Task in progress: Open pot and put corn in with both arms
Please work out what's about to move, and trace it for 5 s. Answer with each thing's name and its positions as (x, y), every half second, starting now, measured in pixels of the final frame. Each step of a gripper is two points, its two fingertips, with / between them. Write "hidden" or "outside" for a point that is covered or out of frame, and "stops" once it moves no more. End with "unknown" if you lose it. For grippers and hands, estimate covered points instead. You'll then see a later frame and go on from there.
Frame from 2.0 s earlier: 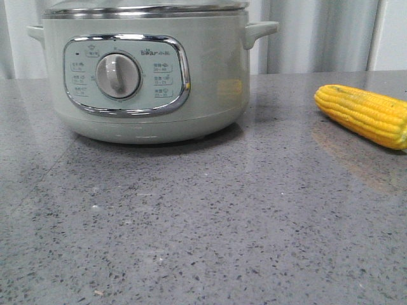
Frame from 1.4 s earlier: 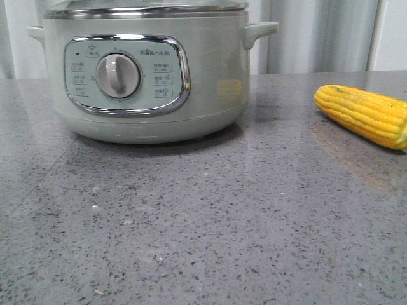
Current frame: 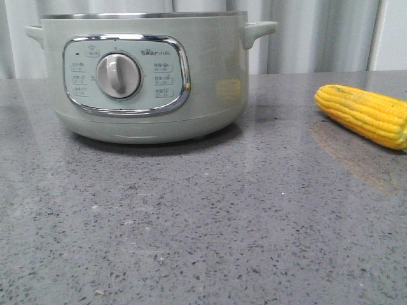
right gripper: outside outside outside outside (355, 98)/(406, 97) outside outside (151, 7)/(221, 12) outside outside outside

